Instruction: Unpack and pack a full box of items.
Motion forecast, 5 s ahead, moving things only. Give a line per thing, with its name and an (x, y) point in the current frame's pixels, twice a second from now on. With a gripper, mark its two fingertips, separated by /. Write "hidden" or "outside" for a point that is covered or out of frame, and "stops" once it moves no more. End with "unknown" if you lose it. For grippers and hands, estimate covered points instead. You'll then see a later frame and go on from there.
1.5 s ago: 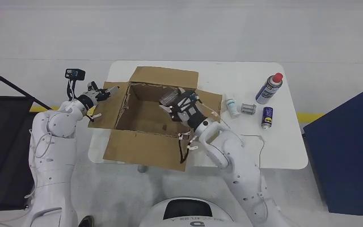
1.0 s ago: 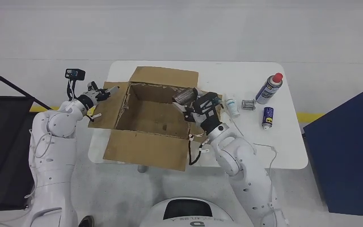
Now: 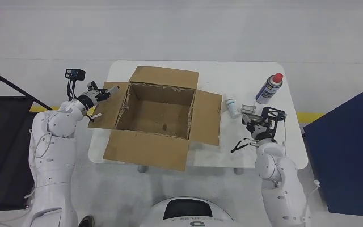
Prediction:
dark metal cylinder: (253, 120) (251, 119) (249, 119) (247, 118) (248, 115) (248, 115) (249, 114) (249, 112) stops
robot's right gripper: (247, 115)/(263, 119) (241, 114)/(257, 118) (242, 114)/(258, 118) (241, 114)/(256, 118) (240, 115)/(256, 119) (236, 114)/(262, 121) (233, 111)/(262, 118) (238, 107)/(269, 112) (238, 107)/(269, 112) (234, 106)/(264, 112) (234, 108)/(263, 114)

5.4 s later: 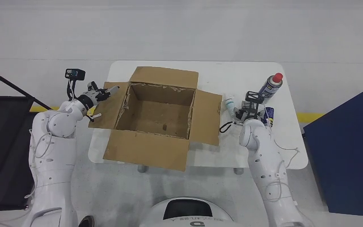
dark metal cylinder: (248, 111) (247, 111) (247, 111) (247, 111) (249, 112) (252, 114) (234, 111) (201, 106) (167, 101) (158, 110) (162, 116)
robot's right gripper: (233, 108)/(263, 114) (241, 108)/(257, 111) (239, 109)/(259, 114) (240, 110)/(258, 114) (243, 111)/(260, 114) (245, 110)/(262, 114) (233, 112)/(246, 109) (219, 112)/(231, 107) (160, 103)/(174, 93) (151, 111)/(165, 103) (155, 114)/(172, 108)

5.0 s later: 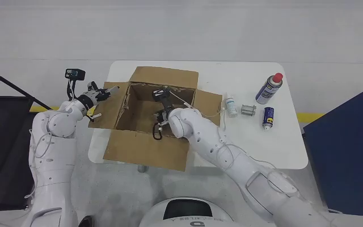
small blue spray can: (268, 117) (268, 117) (268, 117) (268, 117) (268, 117) (267, 117) (259, 112) (252, 108) (226, 112) (186, 107) (176, 106)
robot's right gripper: (155, 114)/(172, 108) (151, 108)/(180, 96) (224, 96)/(245, 98) (245, 92)/(265, 101) (262, 108)/(290, 118) (264, 114)/(279, 119) (274, 108)/(283, 112) (249, 100)/(251, 102) (221, 104)/(226, 105) (180, 99)/(187, 100) (173, 103)/(182, 103)

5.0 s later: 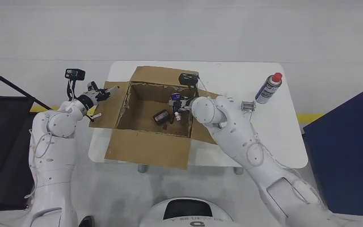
dark metal cylinder: (162, 117) (165, 118) (167, 118) (166, 118) (164, 118) (156, 118) (152, 118) stops
small blue spray can: (176, 106) (172, 119) (169, 127) (167, 131) (163, 134) (154, 134) (150, 134) stops
open cardboard box: (157, 113) (160, 114) (161, 115) (161, 115) (159, 115) (149, 114) (145, 114) stops
robot's left gripper: (96, 86)/(120, 88) (96, 86)/(120, 88) (96, 86)/(120, 88) (96, 86)/(120, 88) (94, 85)/(117, 85) (78, 86)/(100, 83) (88, 89)/(110, 87) stops
robot's right gripper: (173, 103)/(182, 103) (164, 101)/(183, 101) (169, 93)/(197, 91) (209, 83)/(230, 89) (184, 99)/(208, 103) (164, 100)/(189, 99) (198, 83)/(223, 89) (216, 87)/(243, 97) (226, 95)/(246, 98) (217, 96)/(242, 97) (221, 100)/(240, 100)

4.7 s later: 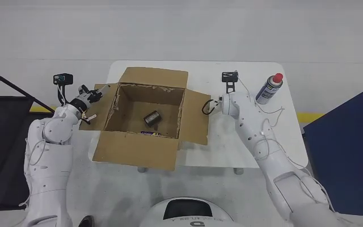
white plastic bottle: hidden hidden hidden (228, 96) (220, 87) (197, 88) (172, 100) (164, 115) (168, 119) stops
robot's right gripper: (219, 97)/(241, 98) (223, 101)/(237, 101) (227, 102)/(232, 102) (231, 93)/(236, 94) (221, 80)/(224, 82) (202, 80)/(205, 82) (163, 99)/(168, 100) (159, 106)/(169, 107) (148, 95)/(163, 97) (209, 72)/(223, 89) (209, 75)/(229, 92)

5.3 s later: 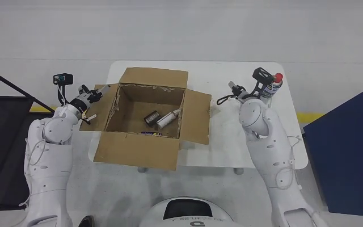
silver metal spool: hidden hidden hidden hidden hidden (211, 87) (207, 86) (158, 99) (150, 102) (141, 105) (136, 107)
robot's right gripper: (229, 81)/(254, 97) (241, 90)/(267, 105) (240, 92)/(265, 107) (240, 100)/(260, 109) (239, 96)/(255, 103) (207, 81)/(220, 88) (203, 80)/(215, 88) (151, 98)/(168, 92) (142, 106)/(159, 99) (135, 105)/(160, 97) (125, 88)/(157, 79)

